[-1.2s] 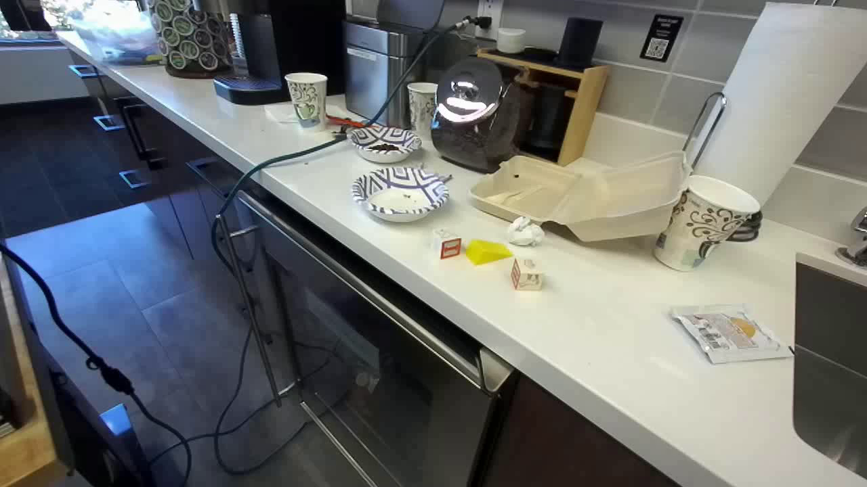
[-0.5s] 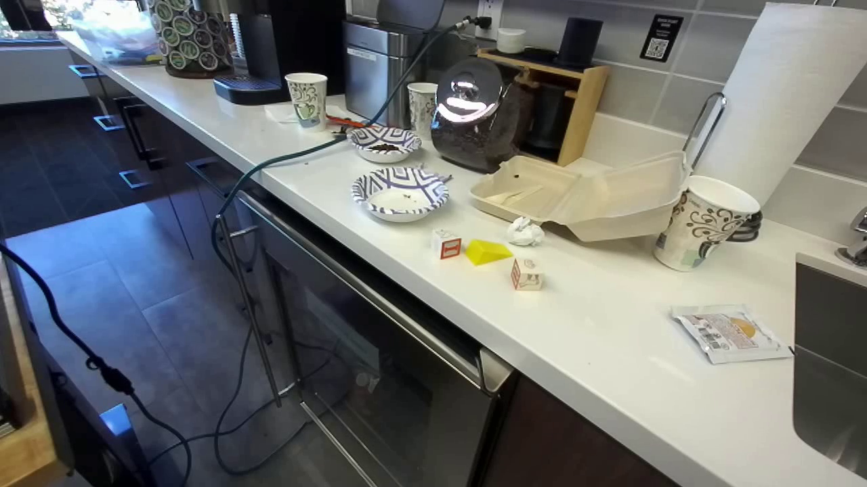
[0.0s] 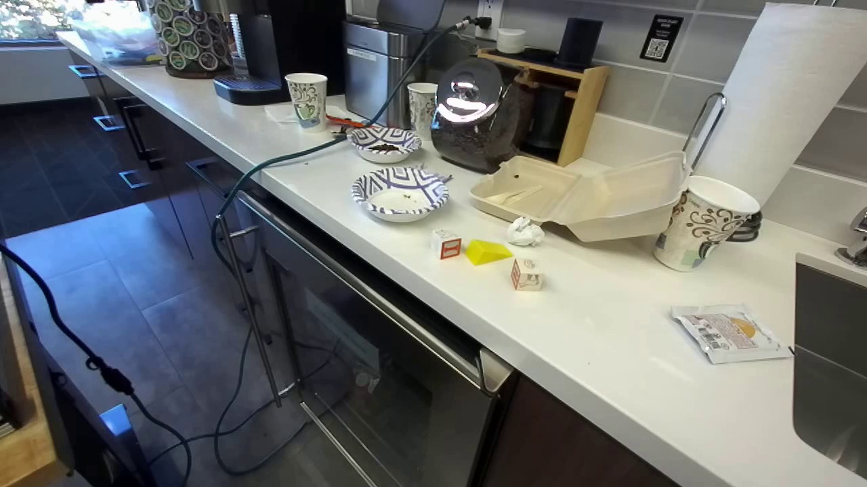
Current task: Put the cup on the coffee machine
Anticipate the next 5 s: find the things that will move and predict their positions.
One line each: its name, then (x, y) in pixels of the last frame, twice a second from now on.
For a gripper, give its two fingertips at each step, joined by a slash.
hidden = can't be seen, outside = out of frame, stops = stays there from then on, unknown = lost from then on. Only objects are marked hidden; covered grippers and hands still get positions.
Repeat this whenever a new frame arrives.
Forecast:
black robot gripper: outside outside outside outside (289, 16)/(253, 21) (299, 38)/(262, 44) (305, 62)/(270, 68) (302, 82)/(279, 89) (296, 91)/(289, 96) (295, 93)/(290, 96) (300, 88)/(296, 91)

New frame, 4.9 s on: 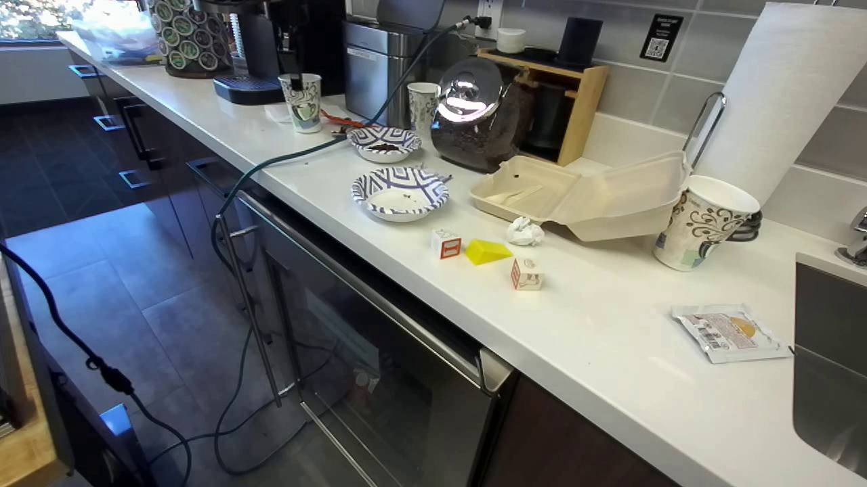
patterned paper cup: (303, 101) (297, 75) (268, 48) (251, 36) (251, 31) (243, 35) (238, 38) (232, 40) (231, 48) (240, 56) (244, 58)
black robot gripper: (299, 89)/(295, 92) (295, 61)/(291, 64) (268, 31)/(263, 34) (254, 19)/(249, 22) (252, 15)/(248, 18) (249, 28)/(252, 30) (245, 30)/(248, 32) (240, 30)/(244, 33) (239, 36)/(244, 39) (246, 44)/(253, 47) (244, 35)/(261, 42)

